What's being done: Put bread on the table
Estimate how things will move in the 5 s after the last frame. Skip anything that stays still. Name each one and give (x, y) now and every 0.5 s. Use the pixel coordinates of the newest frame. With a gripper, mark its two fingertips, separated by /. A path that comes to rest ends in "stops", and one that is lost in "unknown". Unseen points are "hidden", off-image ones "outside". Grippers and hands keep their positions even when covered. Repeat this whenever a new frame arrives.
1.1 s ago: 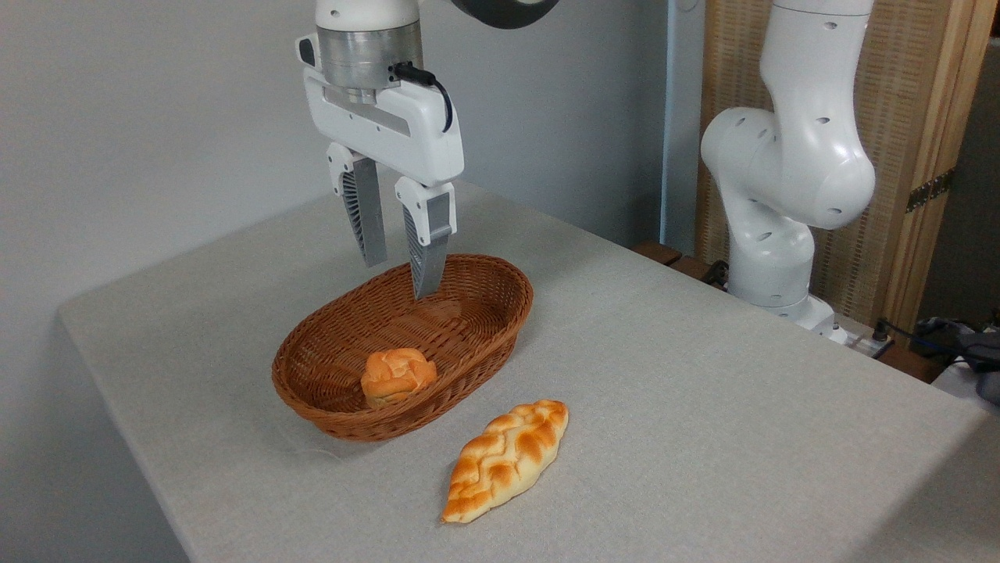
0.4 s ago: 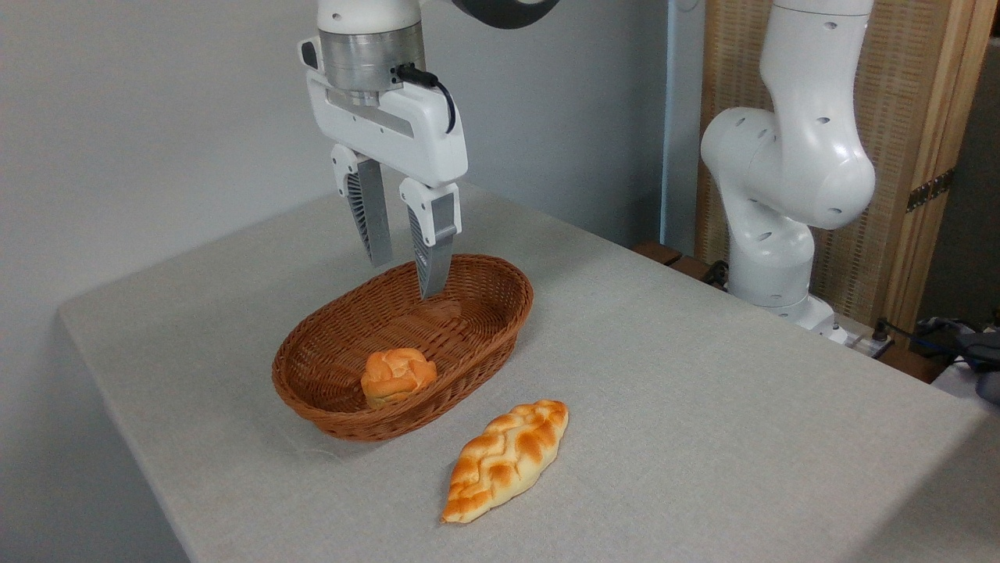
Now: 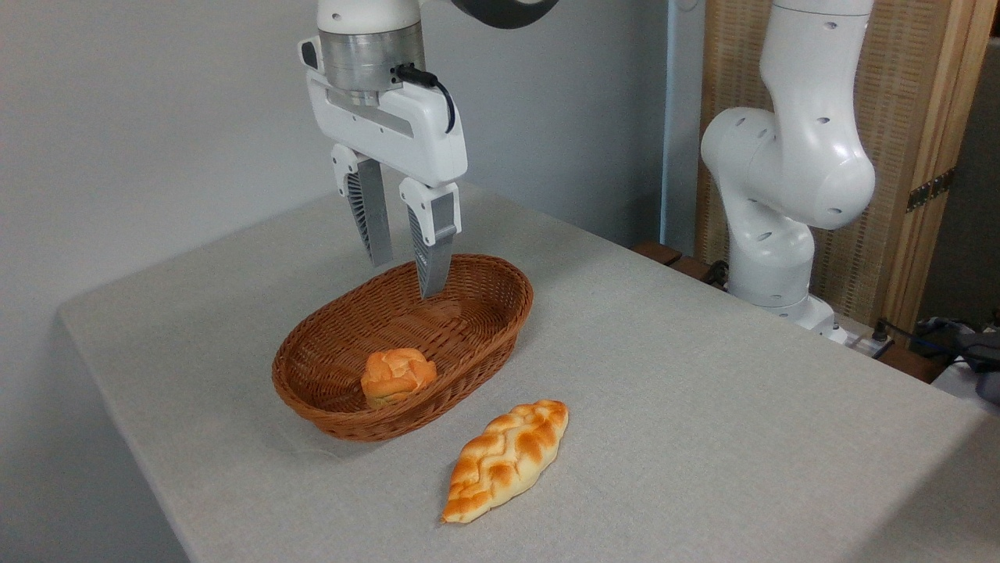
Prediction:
round orange bread bun: (398, 378) (398, 378) (398, 378) (398, 378) (398, 380) (398, 381) (397, 380) (396, 379) (388, 368) (376, 349) (389, 346)
robot gripper: (380, 264)/(430, 297) (381, 274)/(434, 303) (386, 300)/(430, 333) (376, 324)/(416, 358) (374, 349)/(411, 382) (379, 363)/(409, 390) (382, 367)/(405, 387) (383, 368)/(402, 384) (375, 353)/(392, 368) (363, 329)/(379, 343) (372, 324)/(394, 338)

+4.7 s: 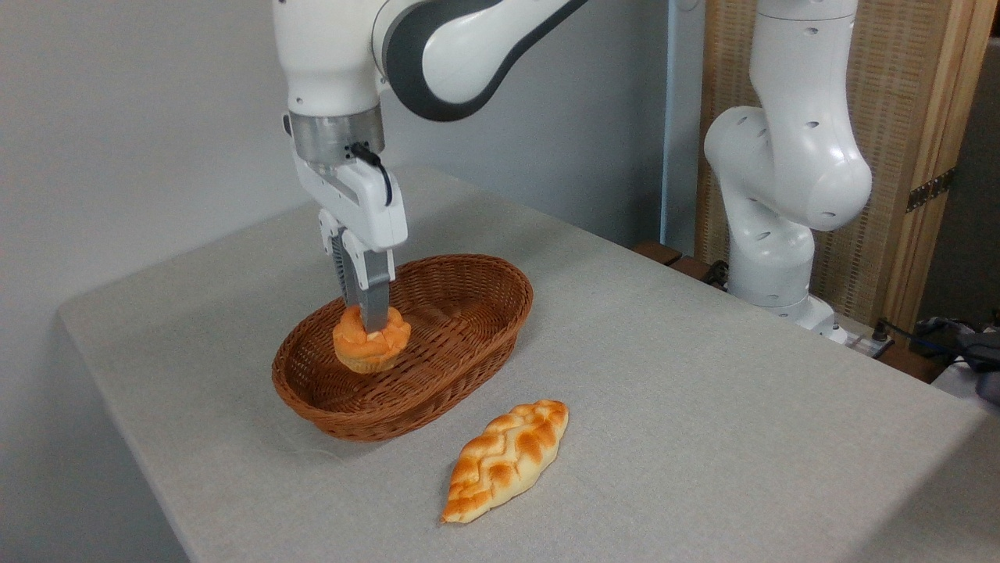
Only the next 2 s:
round orange bread bun: (370, 338) (401, 351) (442, 378) (526, 461) (602, 534)
robot gripper: (358, 317)/(375, 332) (381, 328)/(406, 343) (412, 346)/(445, 362) (474, 395)/(514, 413) (485, 410)/(533, 433)

